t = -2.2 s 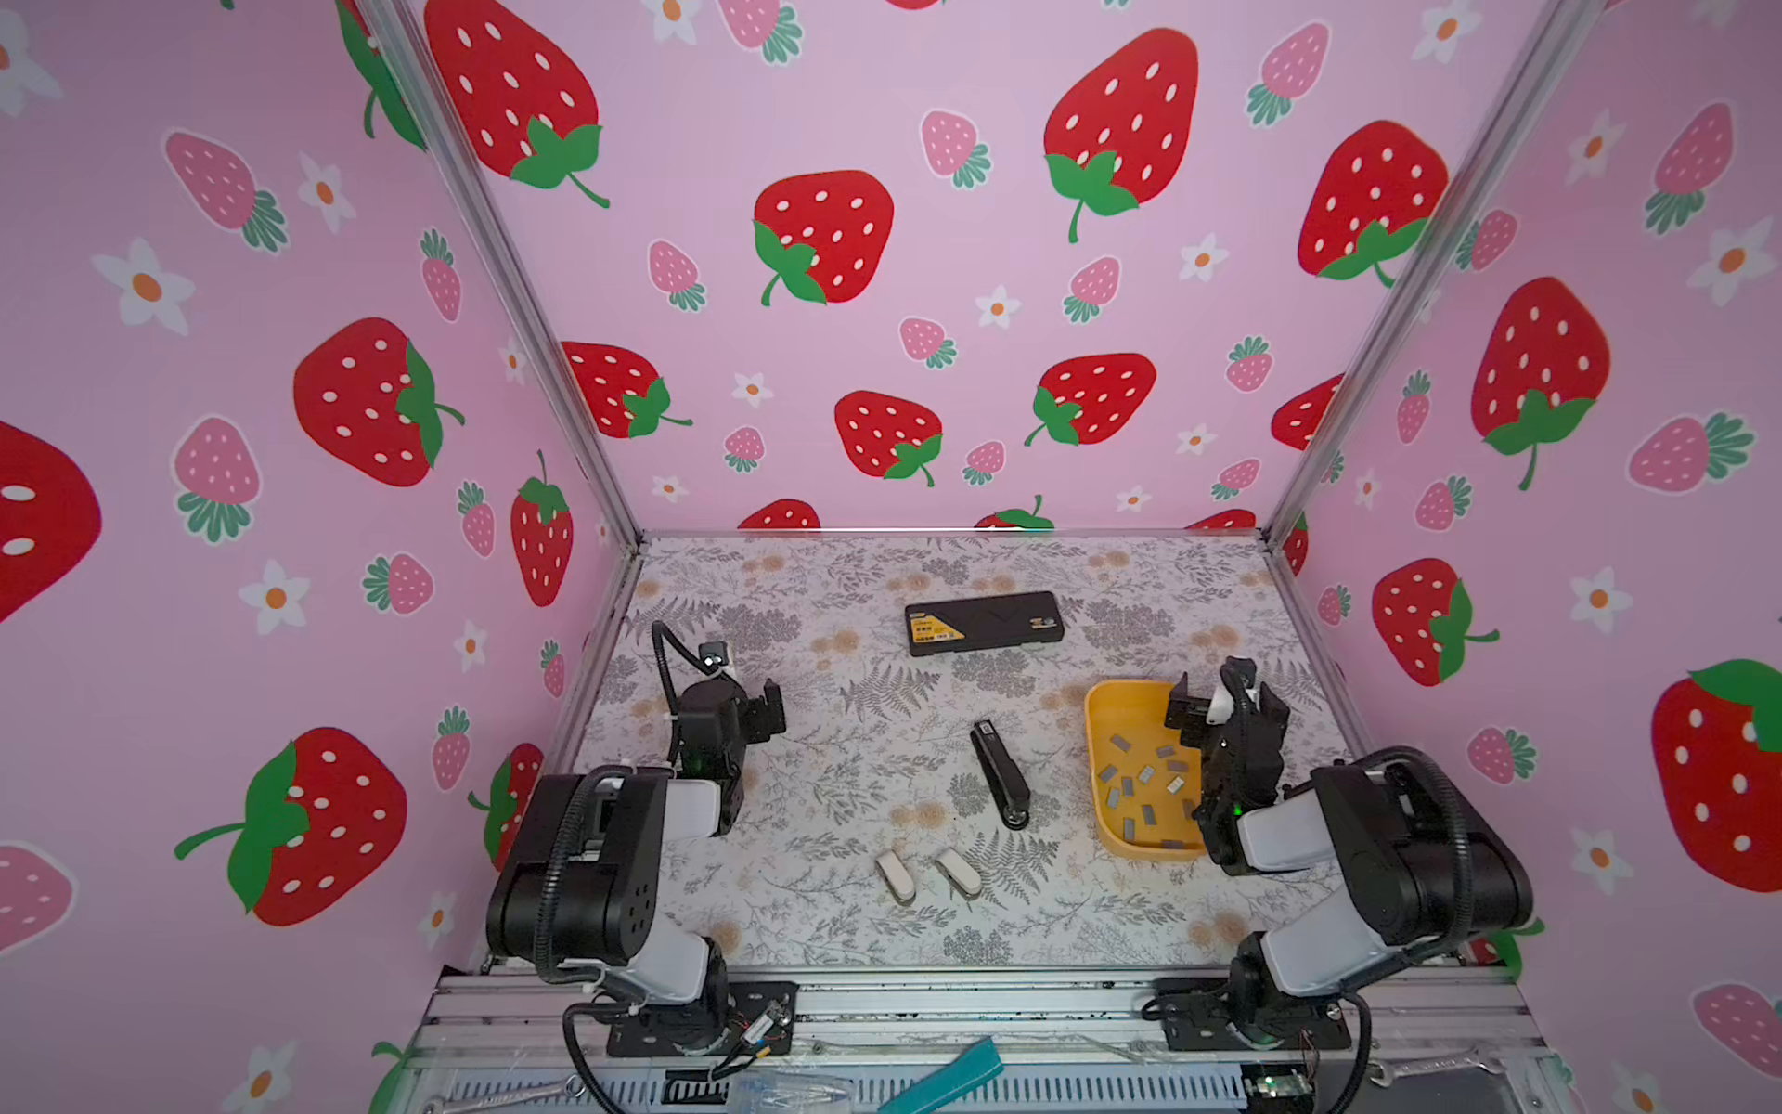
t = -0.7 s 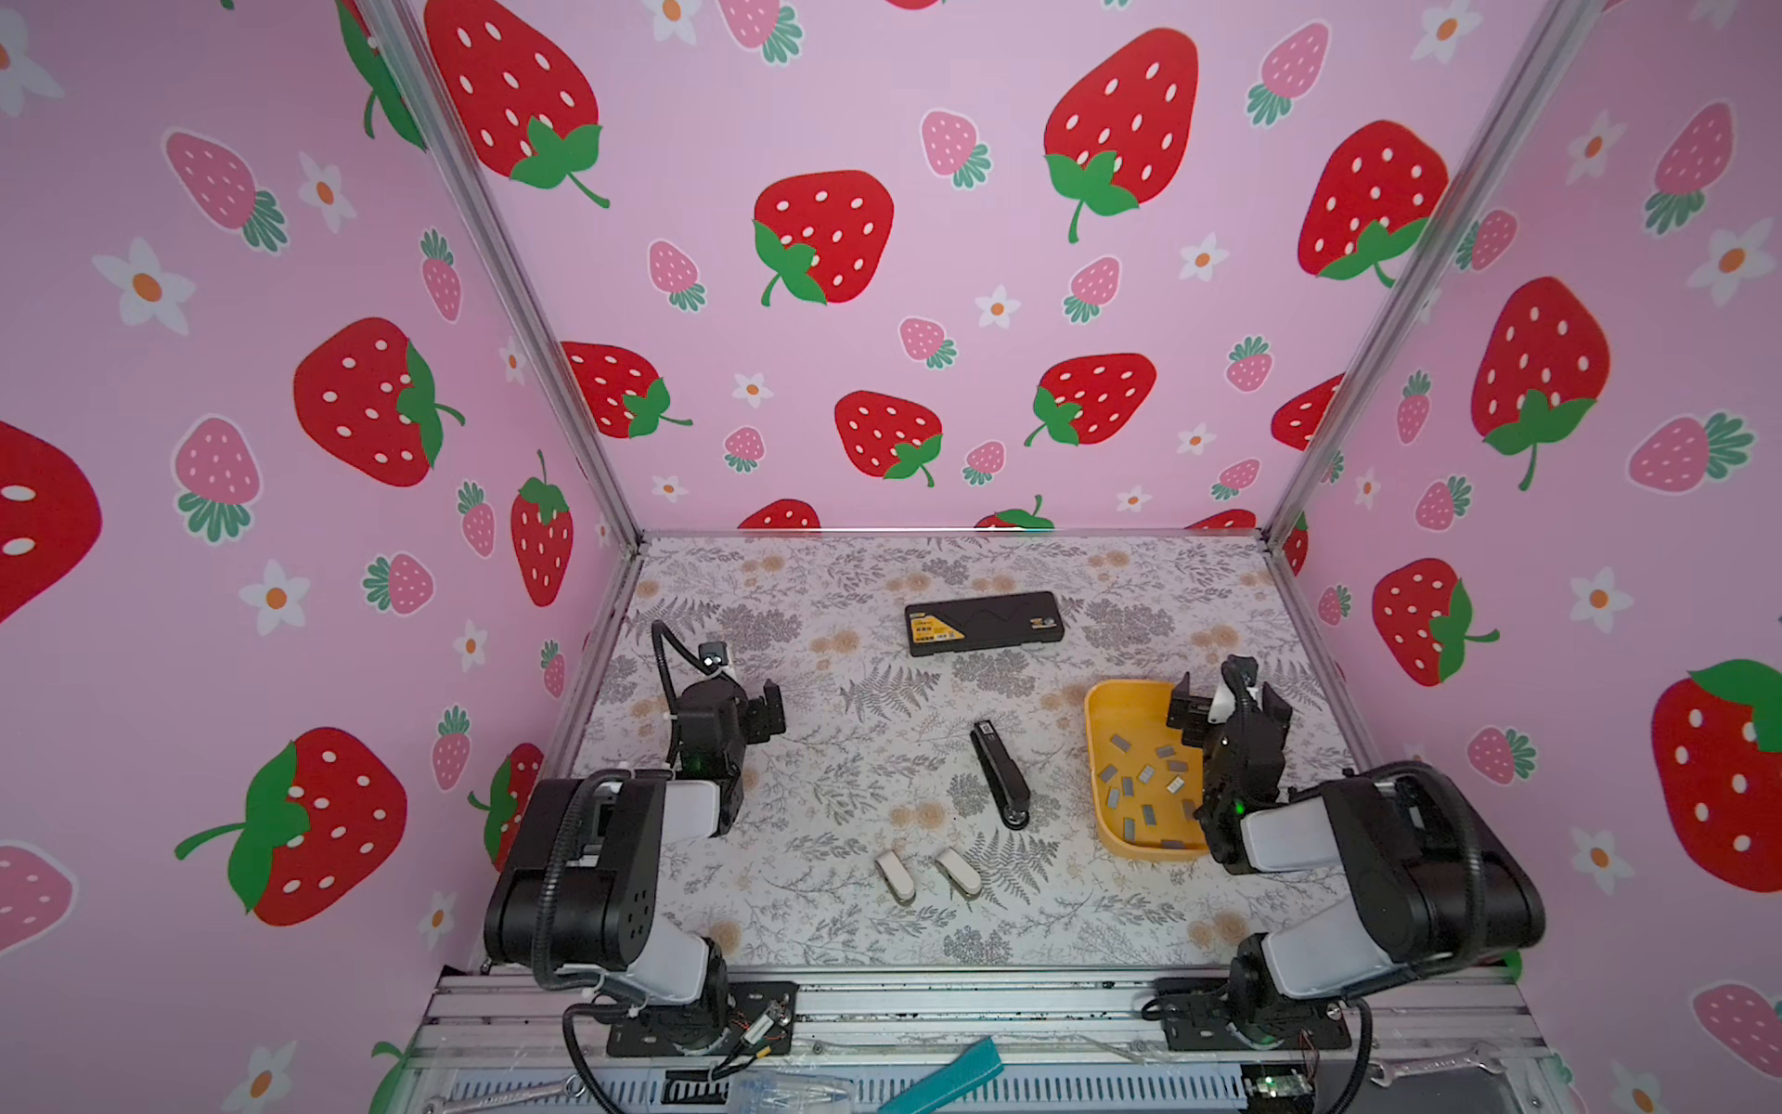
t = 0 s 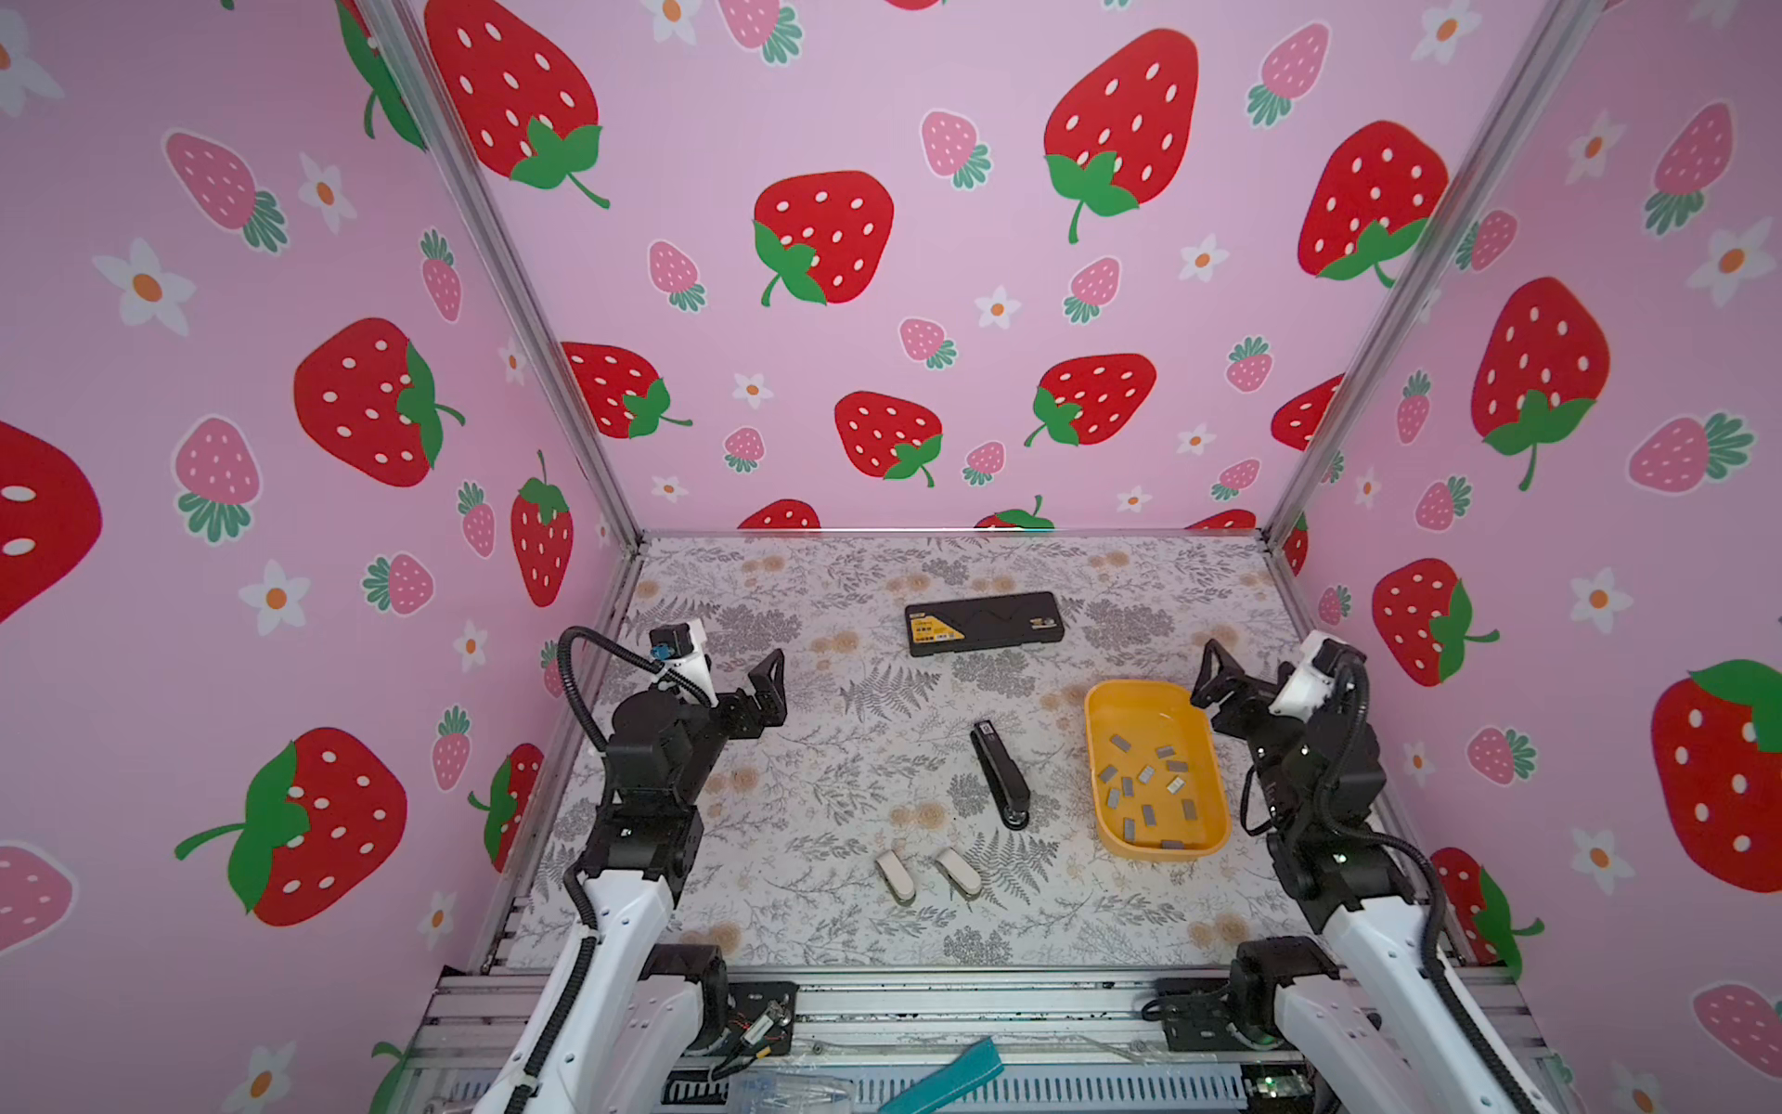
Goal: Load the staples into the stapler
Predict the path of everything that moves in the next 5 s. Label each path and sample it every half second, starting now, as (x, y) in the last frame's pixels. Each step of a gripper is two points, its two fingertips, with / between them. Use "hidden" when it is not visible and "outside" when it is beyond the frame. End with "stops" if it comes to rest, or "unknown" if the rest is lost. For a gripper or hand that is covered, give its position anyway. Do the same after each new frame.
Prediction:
black stapler: (1000, 771) (1000, 771) (1000, 771) (1000, 771) (1000, 771) (1000, 771) (1000, 771) (994, 775) (968, 777) (928, 771) (916, 783)
robot's left gripper: (710, 659)/(779, 654) (736, 671)/(794, 655) (857, 611)/(918, 652) (982, 700)/(980, 767) (1028, 770)/(1008, 812) (1033, 782)/(1007, 821) (1030, 781)/(1006, 814) (1018, 793)/(1006, 808) (1015, 753)/(1006, 773) (957, 732)/(964, 755) (948, 749)/(958, 770)
robot's right gripper: (1211, 644)/(1275, 666) (1108, 701)/(1172, 699) (1120, 694)/(1188, 695) (1120, 691)/(1189, 691) (1120, 695)/(1189, 692) (1123, 693)/(1191, 690) (1122, 693)/(1191, 690) (1122, 693)/(1190, 690) (1124, 692)/(1193, 690) (1123, 670)/(1172, 661) (1072, 687)/(1091, 688)

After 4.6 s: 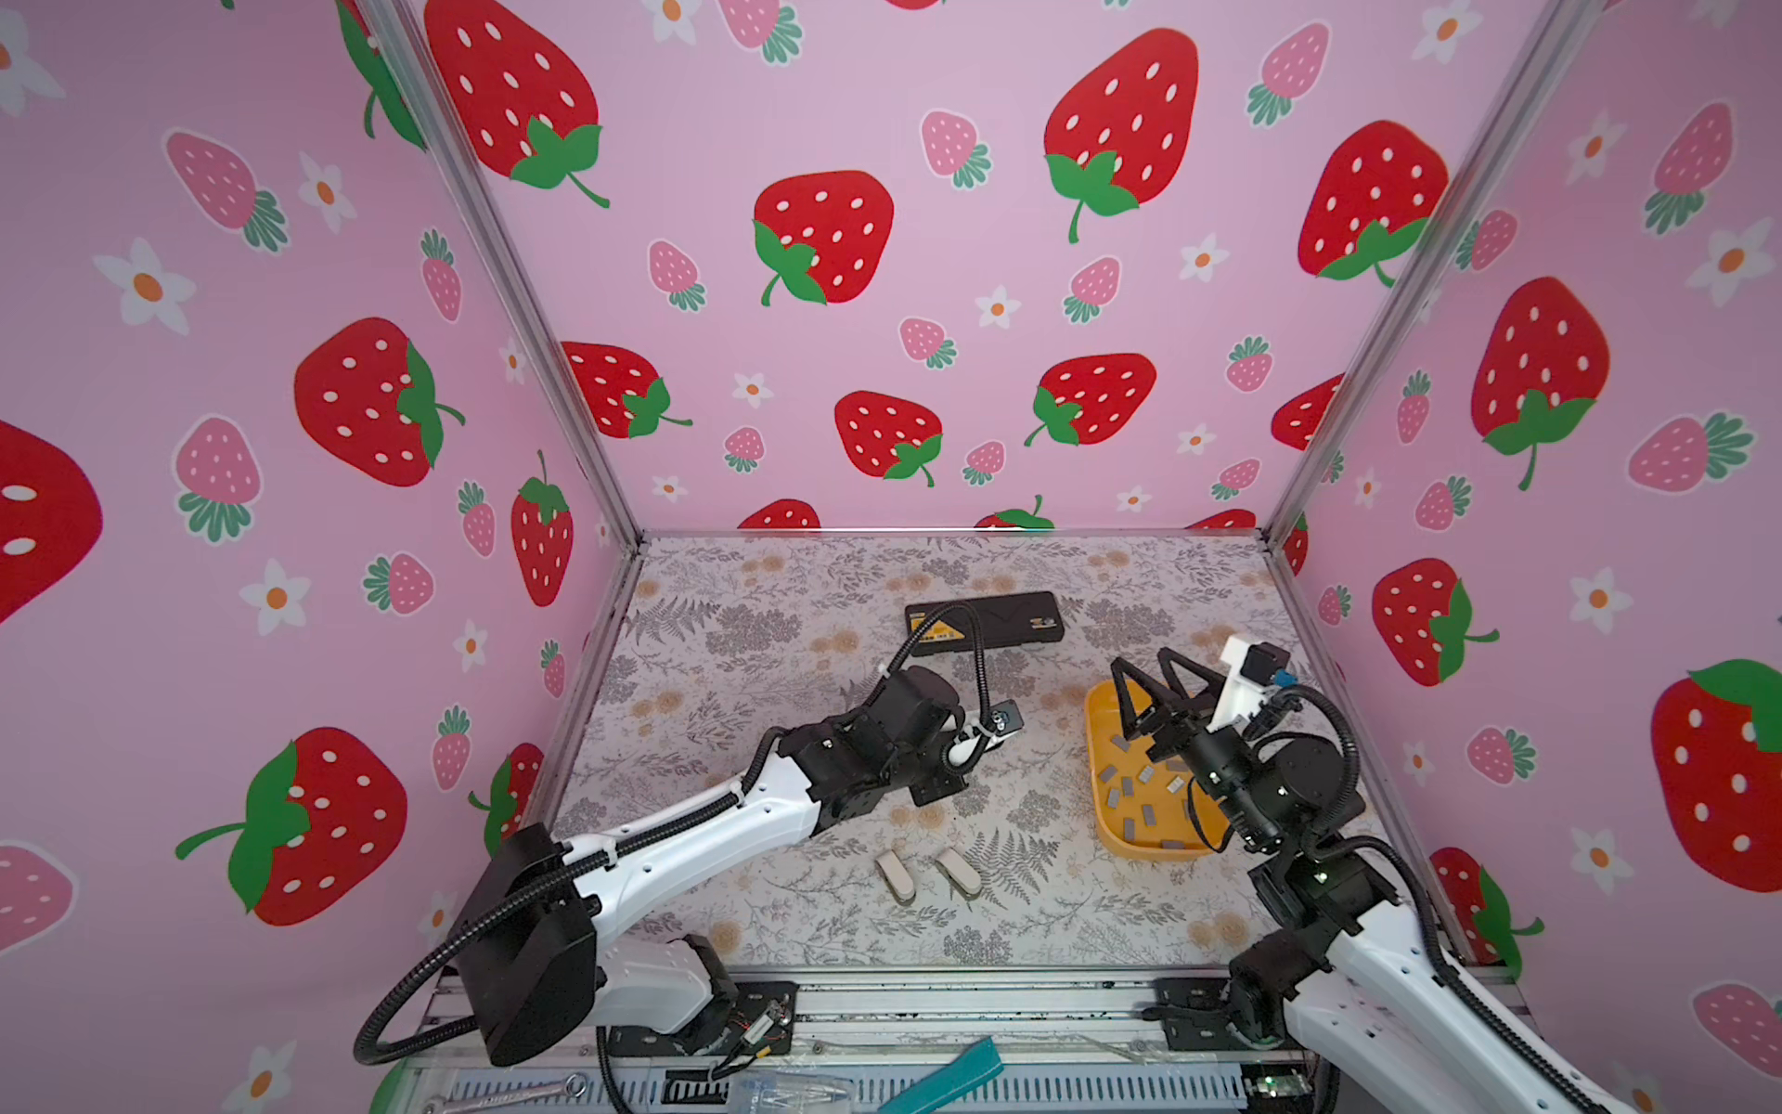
robot's left gripper: (964, 731)/(972, 753) (950, 744)/(961, 765) (951, 747)/(962, 768) (956, 756)/(966, 777) (957, 758)/(967, 780) (946, 759)/(956, 781) (939, 766)/(949, 788) (937, 770)/(948, 791) (938, 769)/(948, 791) (958, 722)/(963, 748) (955, 778)/(950, 805)
robot's right gripper: (1117, 668)/(1155, 659) (1069, 682)/(1089, 683) (1010, 719)/(1035, 712) (984, 739)/(1007, 731) (977, 745)/(999, 738) (963, 744)/(979, 740) (956, 751)/(961, 750) (958, 755)/(960, 755) (978, 747)/(981, 747) (995, 715)/(1002, 714) (1019, 718)/(1042, 716)

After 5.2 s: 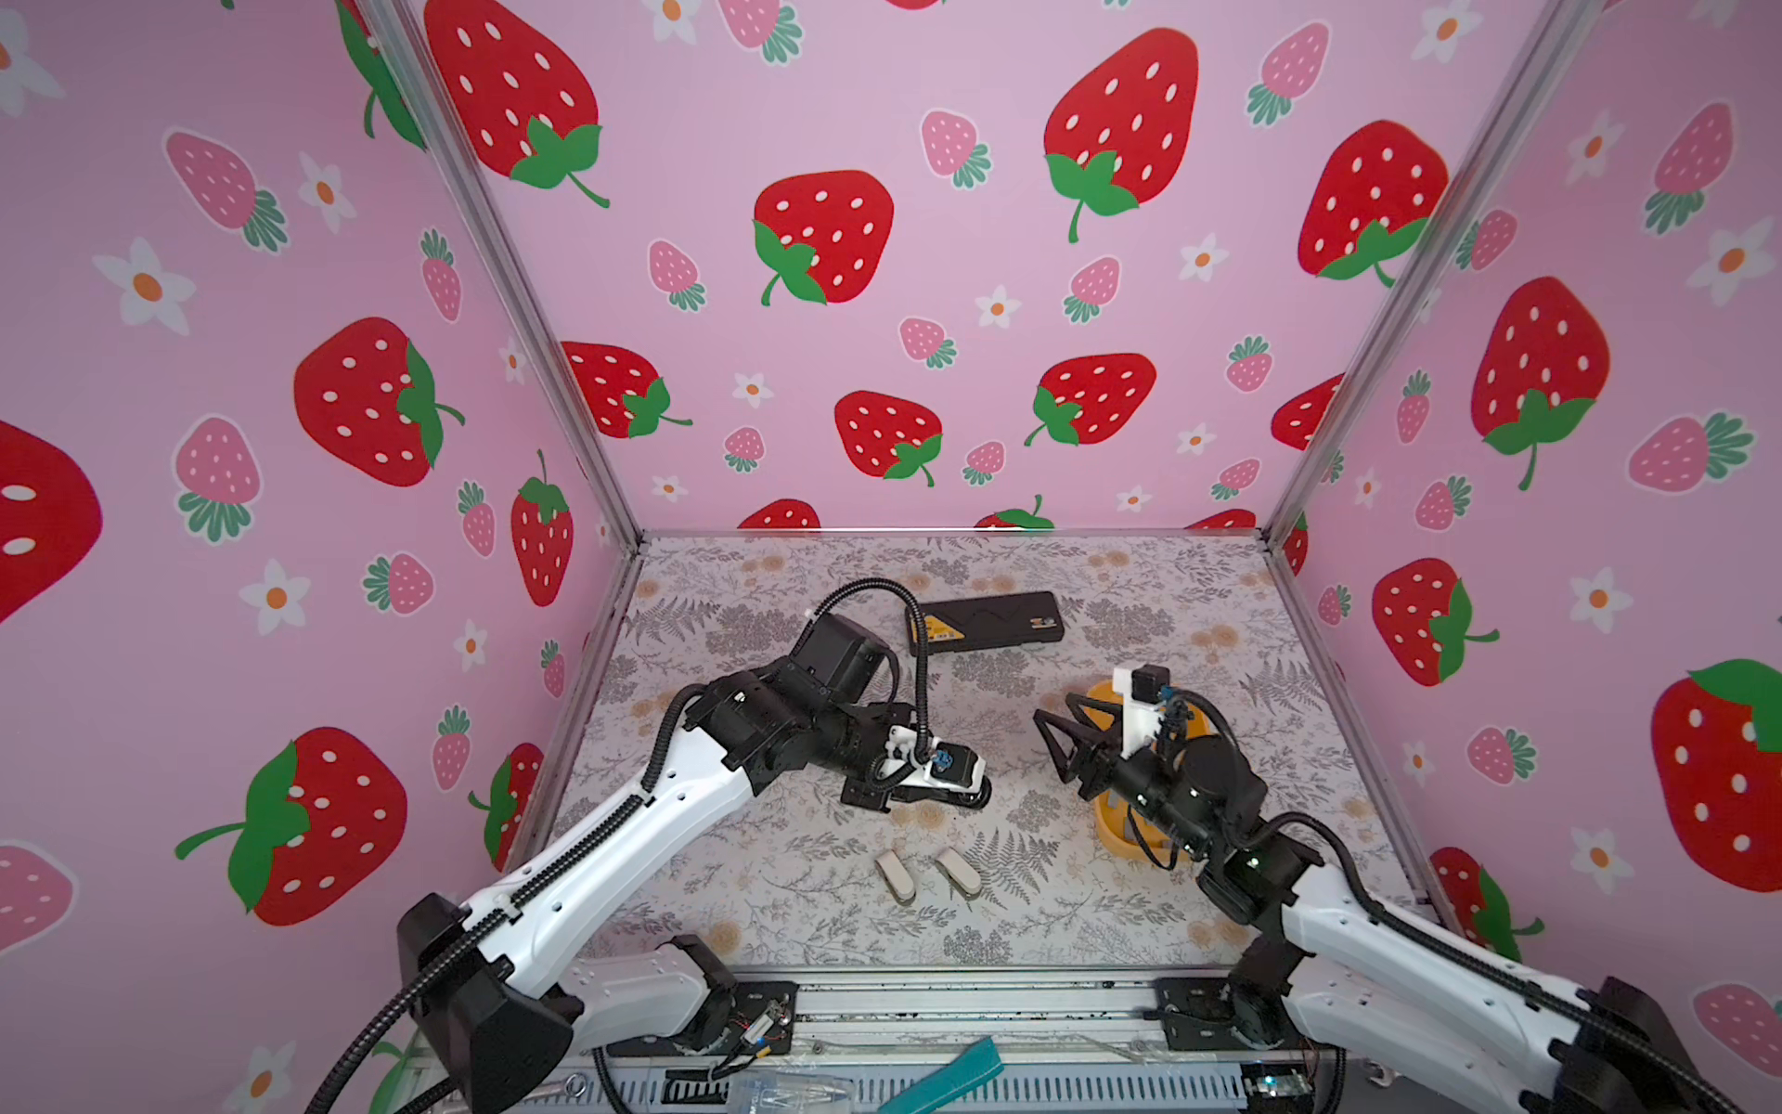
black stapler: (916, 788) (888, 788) (897, 799) (891, 803) (879, 805) (876, 808) (887, 810) (888, 808) (899, 797) (919, 795) (937, 792)
robot's left gripper: (951, 768)/(944, 795) (924, 774)/(916, 799) (934, 786)/(925, 810) (933, 791)/(924, 816) (910, 785)/(902, 811) (915, 786)/(906, 814) (922, 788)/(913, 815) (919, 779)/(912, 806) (908, 748)/(903, 776) (903, 735)/(899, 764) (902, 726)/(898, 756)
robot's right gripper: (1038, 717)/(1065, 704) (992, 799)/(1006, 757) (961, 822)/(971, 785) (934, 827)/(942, 795) (909, 806)/(914, 786) (910, 819)/(916, 799) (913, 823)/(920, 799) (913, 812)/(917, 801) (928, 804)/(933, 793) (933, 811)/(937, 800) (972, 821)/(976, 809)

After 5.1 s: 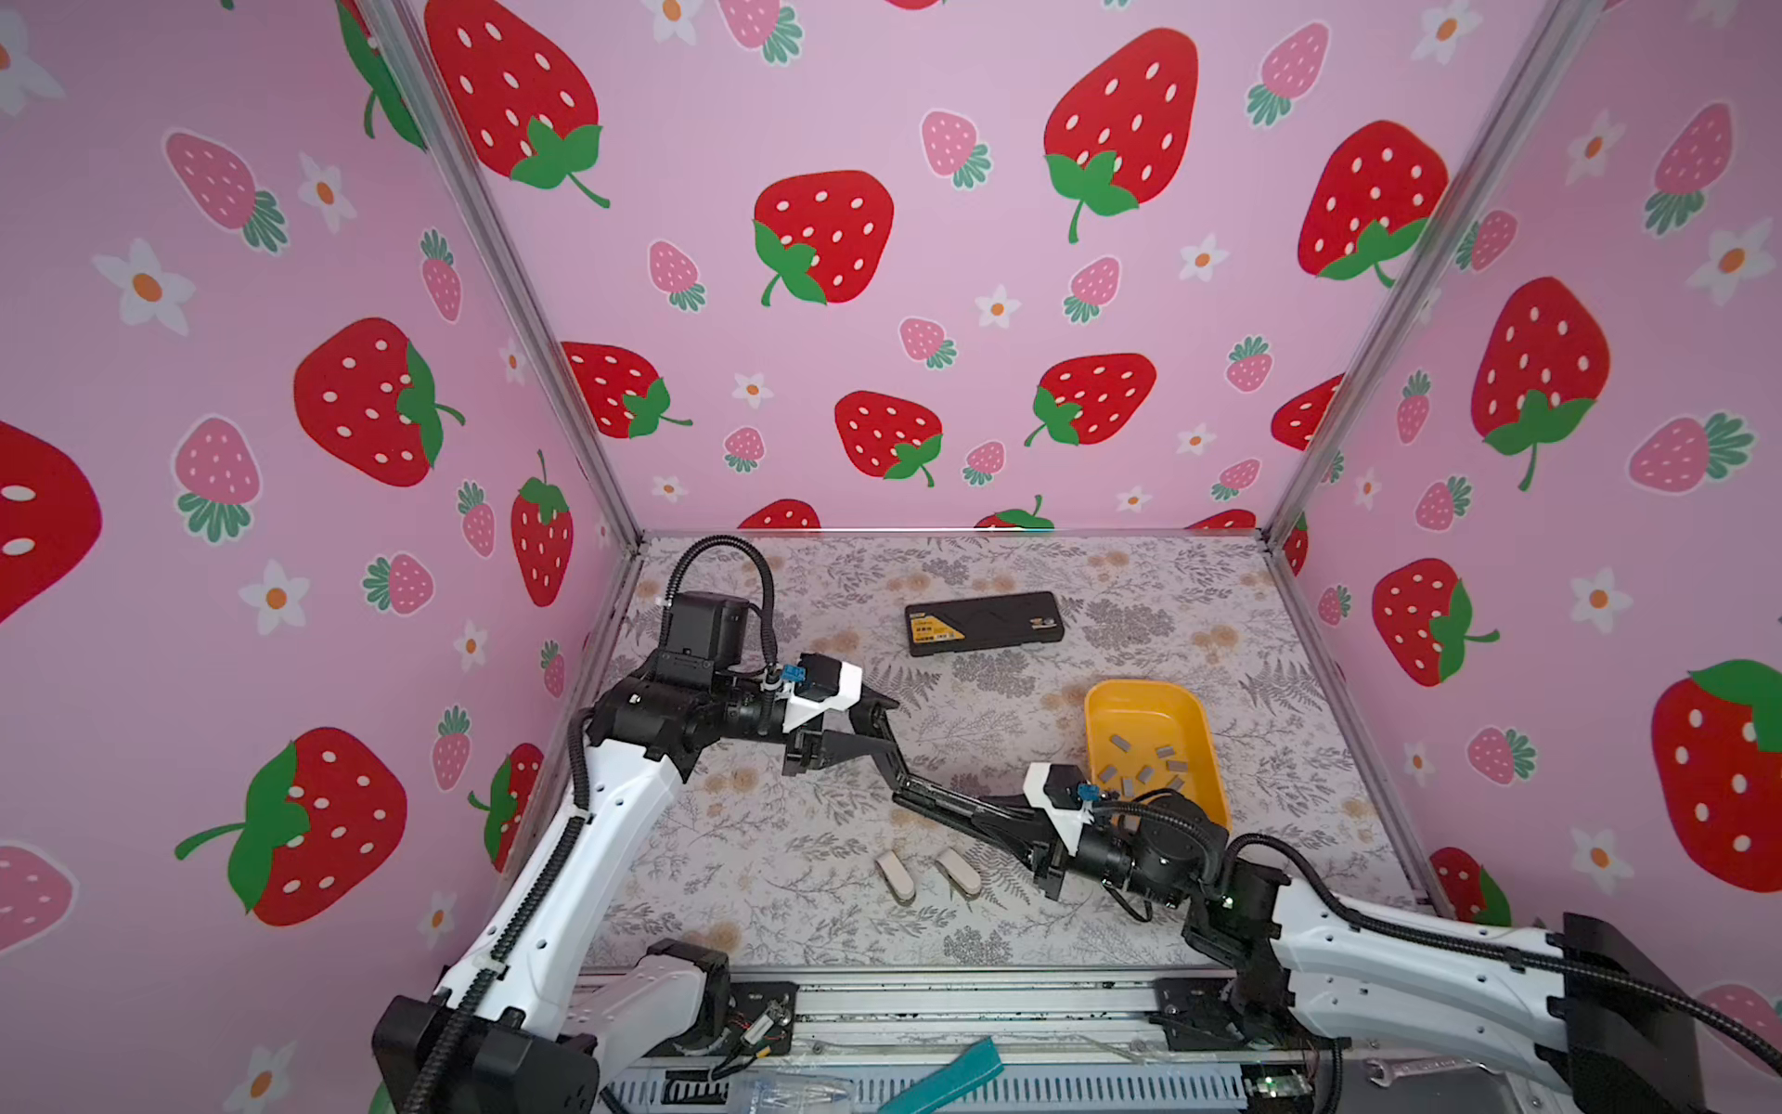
black stapler: (941, 791) (959, 765) (970, 748) (966, 752) (967, 751) (969, 749) (969, 748) (968, 746) stops
robot's left gripper: (898, 706)/(895, 745) (885, 658)/(891, 720) (869, 642)/(883, 700) (931, 676)/(939, 726) (926, 667)/(936, 714) (920, 663)/(932, 709) (917, 659)/(929, 705) (912, 644)/(927, 691) stops
robot's right gripper: (975, 819)/(979, 808) (995, 806)/(1000, 796) (1013, 775)/(1020, 768) (997, 783)/(1004, 776) (997, 783)/(1005, 776) (1003, 776)/(1010, 770) (1005, 774)/(1013, 767) (998, 774)/(1005, 769) (983, 774)/(991, 770) (983, 771)/(992, 768) (967, 764)/(982, 759)

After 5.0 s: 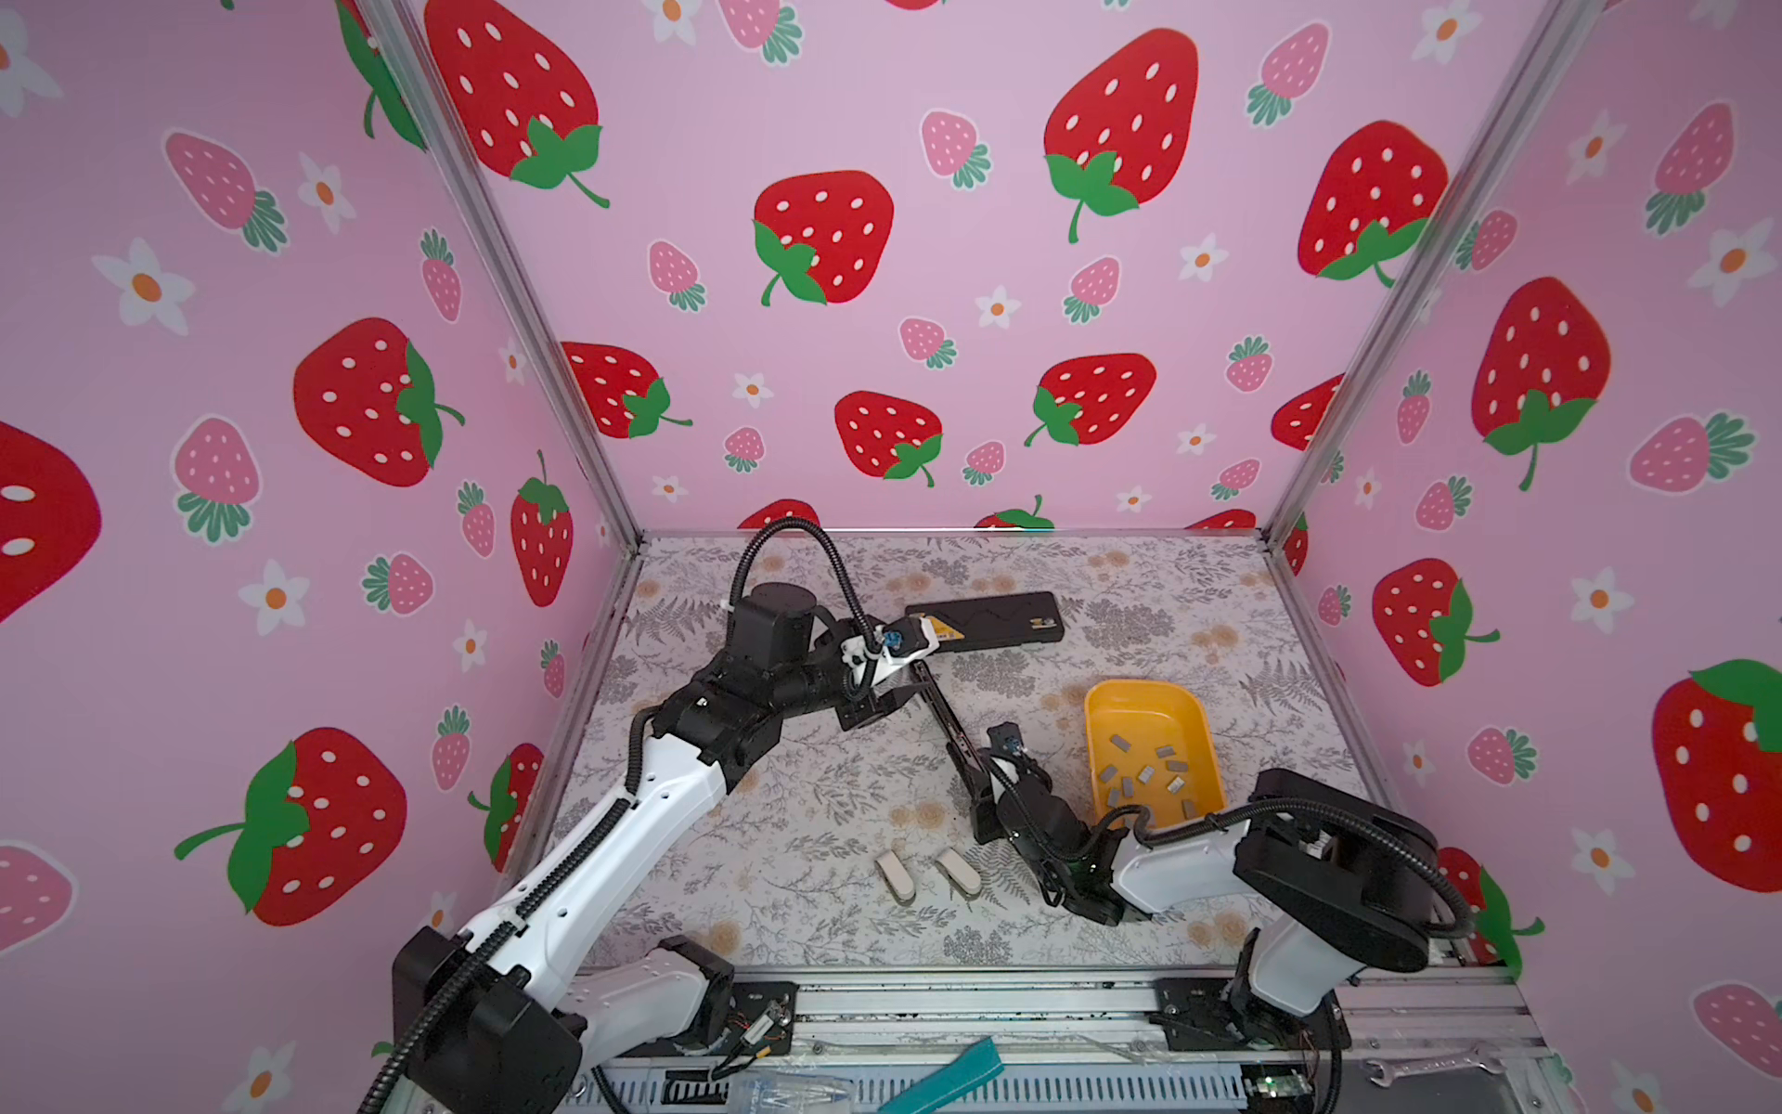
robot's left gripper: (910, 636)/(927, 684) (911, 638)/(927, 687) (952, 741)/(945, 795) (976, 853)/(956, 890) (981, 868)/(963, 902) (980, 865)/(962, 900) (981, 861)/(964, 894) (977, 871)/(967, 888) (977, 831)/(970, 848) (972, 748)/(970, 768) (968, 726)/(968, 746)
robot's right gripper: (967, 764)/(982, 759) (977, 743)/(993, 737) (1065, 706)/(1094, 706) (1078, 710)/(1108, 713) (1076, 714)/(1107, 716) (1080, 712)/(1110, 716) (1080, 712)/(1110, 716) (1082, 713)/(1112, 717) (1092, 708)/(1127, 717) (1043, 725)/(1073, 723) (1011, 735)/(1034, 723)

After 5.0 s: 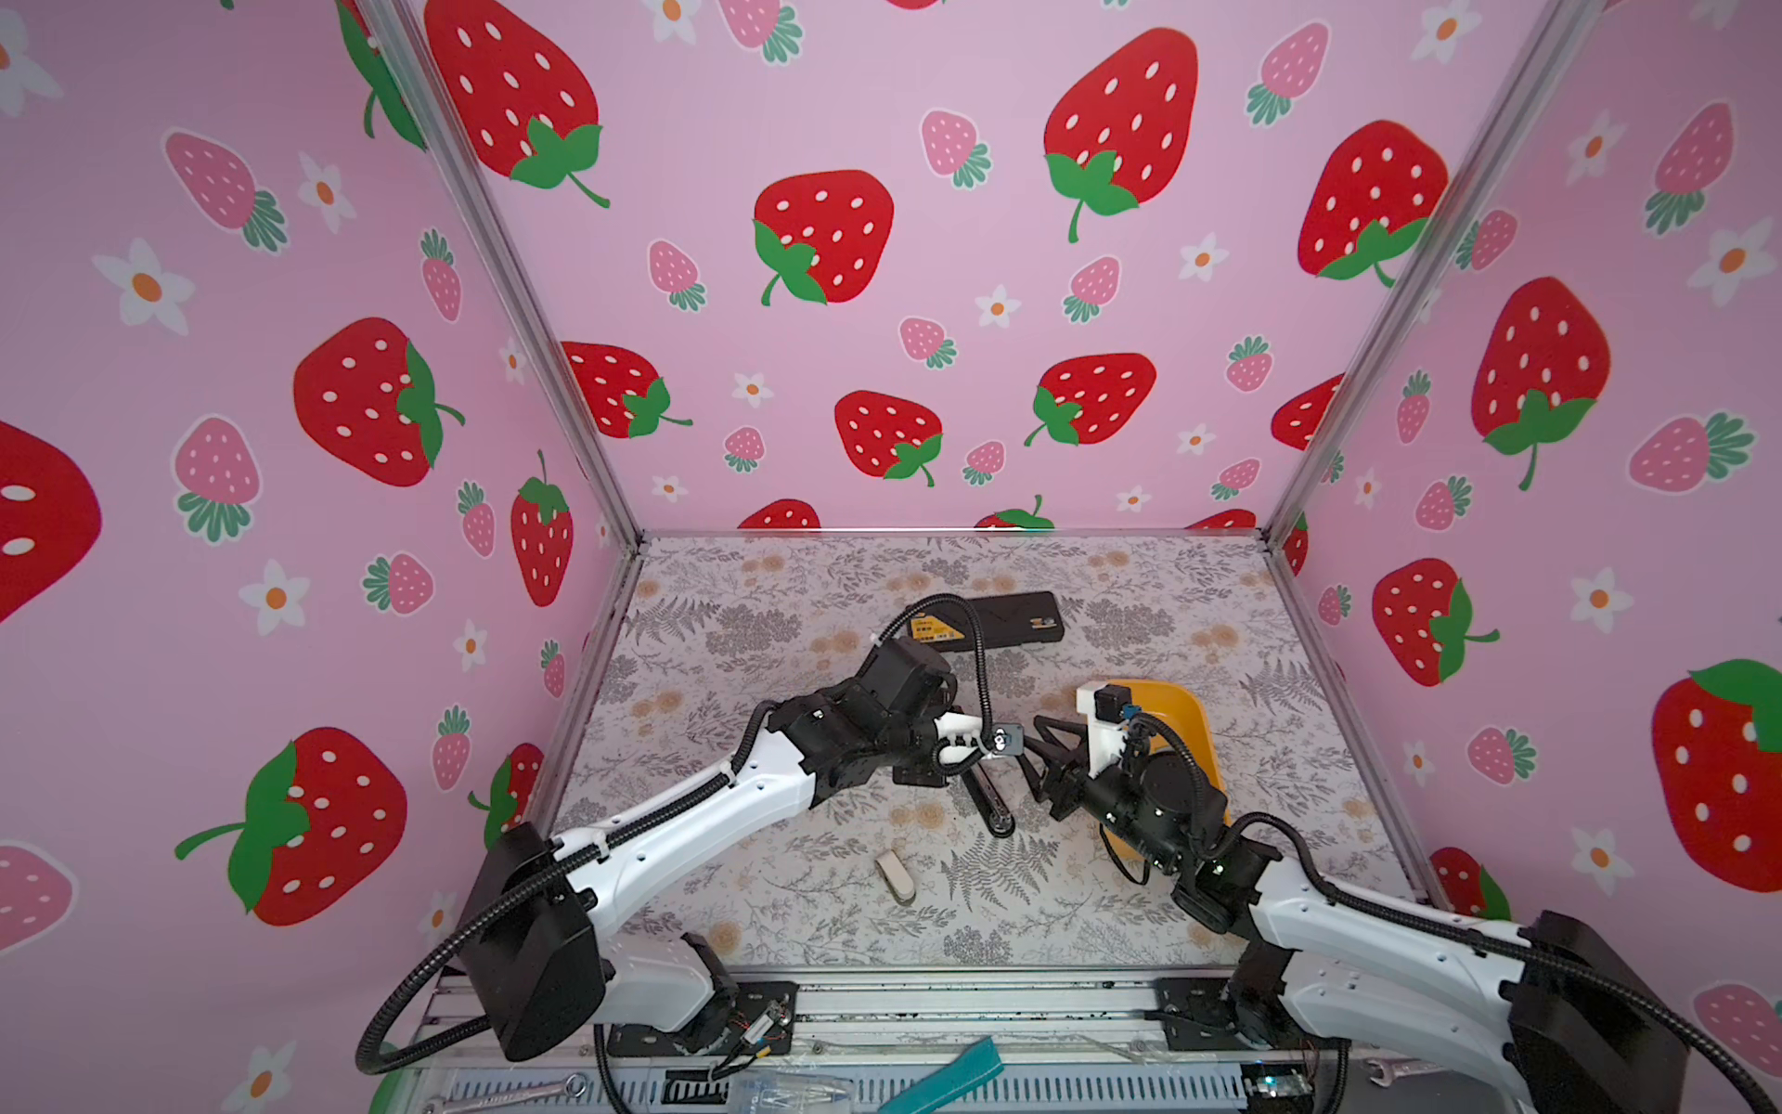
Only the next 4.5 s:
robot's left gripper: (968, 727)/(967, 746) (971, 727)/(971, 747) (980, 743)/(978, 763) (977, 748)/(976, 768) (973, 743)/(973, 764) (975, 726)/(976, 747) (976, 726)/(977, 747) (977, 729)/(978, 750) (980, 735)/(981, 756) (999, 748)/(998, 770)
robot's right gripper: (1012, 734)/(1035, 722) (998, 748)/(1020, 734) (995, 743)/(1016, 730) (992, 740)/(1012, 728) (986, 731)/(1006, 719) (985, 744)/(995, 739) (1018, 730)/(1026, 726) (999, 753)/(999, 753) stops

